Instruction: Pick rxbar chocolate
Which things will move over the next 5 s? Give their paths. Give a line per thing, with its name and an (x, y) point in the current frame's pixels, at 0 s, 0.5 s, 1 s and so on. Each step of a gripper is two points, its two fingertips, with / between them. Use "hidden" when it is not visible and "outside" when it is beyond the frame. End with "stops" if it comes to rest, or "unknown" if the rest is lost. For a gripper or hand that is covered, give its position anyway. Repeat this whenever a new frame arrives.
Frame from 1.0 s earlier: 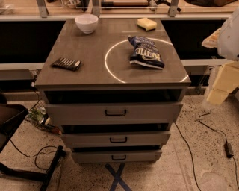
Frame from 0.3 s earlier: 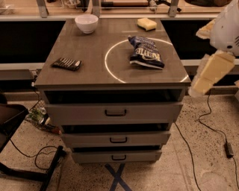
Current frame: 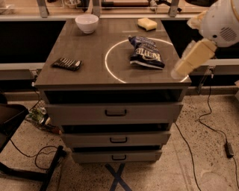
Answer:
robot gripper: (175, 75)/(189, 23) (145, 56)/(166, 13) (132, 47)/(156, 9) (121, 47)/(145, 10) (103, 47)/(125, 12) (90, 49)/(111, 18) (80, 57)/(99, 26) (72, 64)/(91, 34) (66, 69)/(85, 40) (62, 73)/(80, 45) (60, 75)/(75, 51)

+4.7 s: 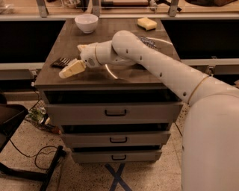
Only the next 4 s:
black rxbar chocolate bar: (66, 64) (65, 64) (64, 65) (62, 66) (60, 68) (60, 68) (60, 58) (60, 44) (59, 29)
robot gripper: (62, 75)/(79, 47) (60, 75)/(73, 53) (59, 74)/(69, 57) (59, 73)/(66, 59) (59, 71)/(63, 61) (59, 71)/(63, 61) (59, 62)/(63, 51) (59, 48)/(63, 36) (59, 34)/(63, 21)

